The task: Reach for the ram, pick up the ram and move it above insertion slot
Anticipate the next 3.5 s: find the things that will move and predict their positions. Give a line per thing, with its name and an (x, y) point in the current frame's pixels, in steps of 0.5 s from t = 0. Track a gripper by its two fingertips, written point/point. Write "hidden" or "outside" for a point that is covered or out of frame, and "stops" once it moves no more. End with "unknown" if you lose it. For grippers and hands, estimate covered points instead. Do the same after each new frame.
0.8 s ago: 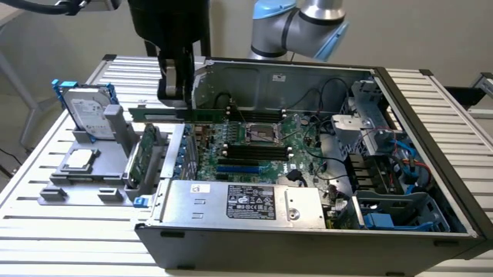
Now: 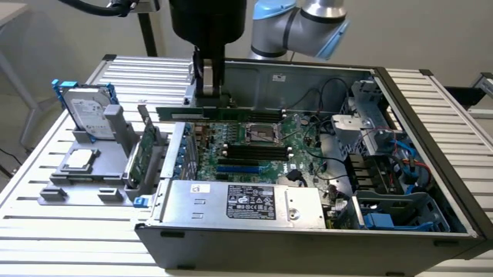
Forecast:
green RAM stick: (203, 115) (216, 111) (228, 107) (238, 103) (243, 98) (249, 94) (253, 92) (257, 92)
gripper: (215, 114)/(215, 116) (230, 112)/(230, 114) (241, 109)/(241, 110) (249, 104)/(249, 106) (254, 98)/(254, 100) (258, 93)/(259, 95) (263, 92)/(263, 94) (266, 93)/(267, 94)

